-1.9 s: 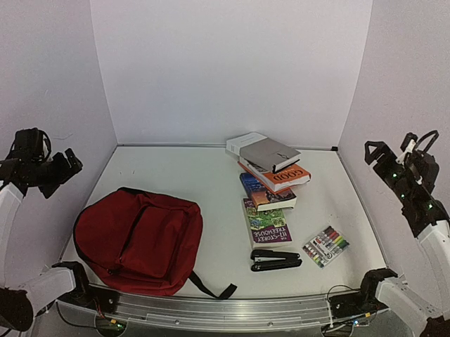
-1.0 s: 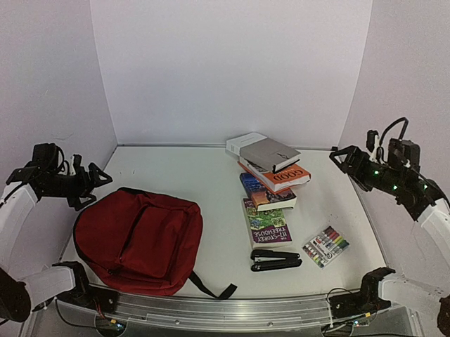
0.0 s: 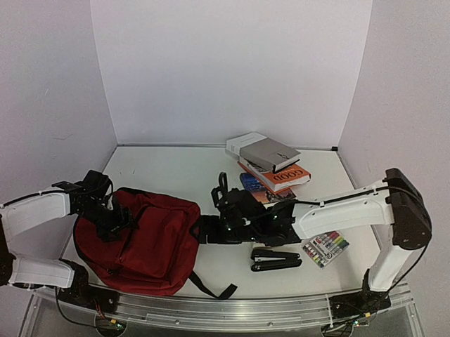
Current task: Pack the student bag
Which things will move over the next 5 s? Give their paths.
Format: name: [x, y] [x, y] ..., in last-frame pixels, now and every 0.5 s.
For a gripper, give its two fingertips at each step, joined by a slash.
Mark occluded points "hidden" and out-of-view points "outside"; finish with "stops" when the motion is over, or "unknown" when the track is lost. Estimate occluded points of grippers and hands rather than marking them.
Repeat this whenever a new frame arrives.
red backpack: [139, 241] [139, 241] [141, 241] [183, 228] [210, 220] stops
robot's left gripper: [121, 237]/[138, 227] [128, 237]/[139, 231] [138, 234]/[138, 234] [176, 193]/[177, 192] [200, 207]/[212, 201] [138, 209]/[156, 196] [131, 244]/[147, 230] [139, 241]/[151, 229] [141, 241]/[150, 233] [147, 236]/[148, 236] [153, 233]/[154, 232]
robot's right gripper: [192, 229]/[214, 231] [186, 245]/[203, 247] [191, 247]/[191, 247] [245, 177]/[245, 177] [265, 171]/[280, 174] [226, 202]/[243, 201] [203, 254]/[216, 251] [201, 250]/[213, 249] [202, 252]/[209, 251] [204, 252]/[204, 252] [187, 249]/[187, 249]

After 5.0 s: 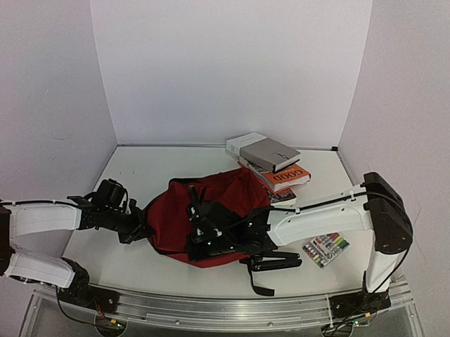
robot's left gripper: [153, 233]/[154, 232] [171, 237]/[171, 237] [158, 232]/[169, 224] [162, 244]/[177, 240] [168, 253]/[186, 252] [163, 254]/[180, 252] [167, 252]/[180, 246] [166, 253]/[177, 245] [167, 251]/[177, 245] [171, 253]/[177, 249] [175, 251]/[175, 251]
robot's right gripper: [187, 249]/[187, 249] [168, 248]/[168, 248] [170, 239]/[186, 236] [229, 211]/[250, 214] [260, 223]/[281, 230] [252, 234]/[270, 239] [256, 235]/[263, 237] stops

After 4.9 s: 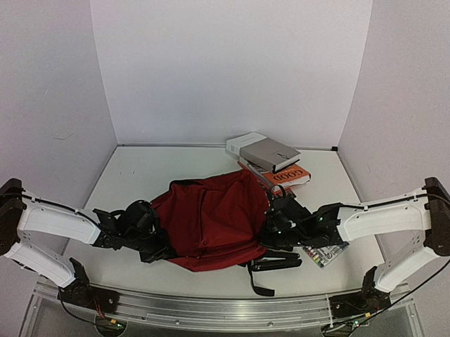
red backpack: [212, 221] [218, 215] [222, 212] [220, 214] [217, 215] [217, 215] [216, 214] [213, 213] [209, 212] stops
robot's left gripper: [175, 252]/[175, 252] [165, 226]/[165, 226] [154, 217]/[154, 217] [161, 209]/[161, 209] [170, 205]/[170, 205] [167, 203]/[167, 203] [166, 205]/[166, 205] [162, 202]/[162, 202] [153, 189]/[153, 189] [160, 192]/[160, 192] [158, 192]/[158, 192]
robot's right gripper: [259, 237]/[260, 237] [270, 224]/[271, 225] [281, 217]/[281, 217] [282, 204]/[295, 206] [230, 213]/[247, 207] [172, 238]/[186, 229] [169, 234]/[176, 229] [179, 229]/[179, 229] [188, 242]/[191, 240] [162, 231]/[181, 220] [171, 217]/[171, 217]

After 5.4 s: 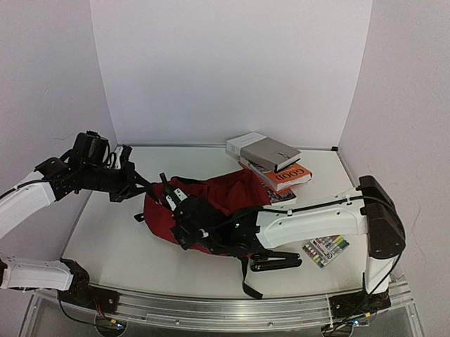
red backpack: [210, 215] [214, 217] [213, 221] [210, 225] [210, 225] [210, 225] [209, 228] [208, 235] [207, 238] [208, 242] [210, 244]
robot's left gripper: [150, 186]/[150, 186] [143, 176]/[143, 176] [149, 193]/[149, 193] [143, 208]/[143, 208] [142, 210]/[143, 210] [142, 210]/[142, 209] [142, 210]/[142, 210] [148, 205]/[148, 205] [150, 208]/[150, 208] [147, 211]/[147, 211] [152, 195]/[152, 195]
robot's right gripper: [179, 217]/[179, 217] [194, 220]/[195, 219] [197, 242]/[201, 239] [169, 260]/[190, 248] [159, 237]/[177, 229] [156, 243]/[171, 234] [159, 238]/[160, 237] [168, 250]/[169, 250] [175, 248]/[175, 248] [185, 235]/[186, 234] [195, 224]/[195, 224]

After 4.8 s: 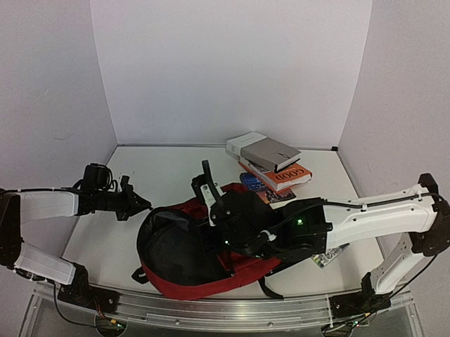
red backpack: [209, 244] [210, 243] [209, 245] [207, 248] [209, 246] [212, 235] [207, 224] [192, 224] [178, 231] stops
robot's left gripper: [149, 204]/[149, 204] [163, 189]/[163, 189] [151, 196]/[158, 188] [138, 218]/[150, 205] [141, 237]/[148, 230] [140, 226]/[140, 226] [129, 209]/[130, 209] [116, 180]/[117, 180] [107, 207]/[120, 193] [107, 215]/[120, 198] [119, 216]/[131, 198]
robot's right gripper: [191, 227]/[191, 227] [197, 220]/[198, 220] [200, 214]/[201, 214] [207, 202]/[207, 202] [212, 196]/[212, 196] [249, 184]/[250, 184] [274, 183]/[274, 183] [221, 223]/[221, 223] [207, 231]/[210, 232] [193, 233]/[215, 232] [173, 222]/[196, 214]

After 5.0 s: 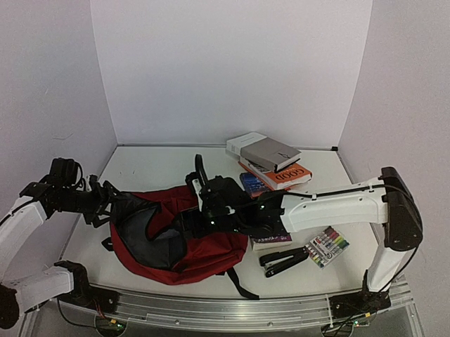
robot's left gripper: [115, 215]/[126, 198] [139, 224]/[152, 210] [138, 241]/[151, 229] [148, 230]/[149, 230] [151, 194]/[151, 193] [155, 193]/[155, 193] [156, 195]/[156, 195] [147, 199]/[156, 187] [111, 226]/[130, 207] [106, 231]/[126, 212] [104, 216]/[123, 196]
robot's right gripper: [175, 222]/[199, 214] [177, 227]/[199, 219] [187, 230]/[210, 223] [186, 224]/[209, 217] [161, 224]/[188, 212] [146, 223]/[174, 209] [144, 227]/[166, 214] [175, 209]/[175, 209] [204, 209]/[204, 209] [207, 210]/[224, 213] [233, 185]/[258, 192]

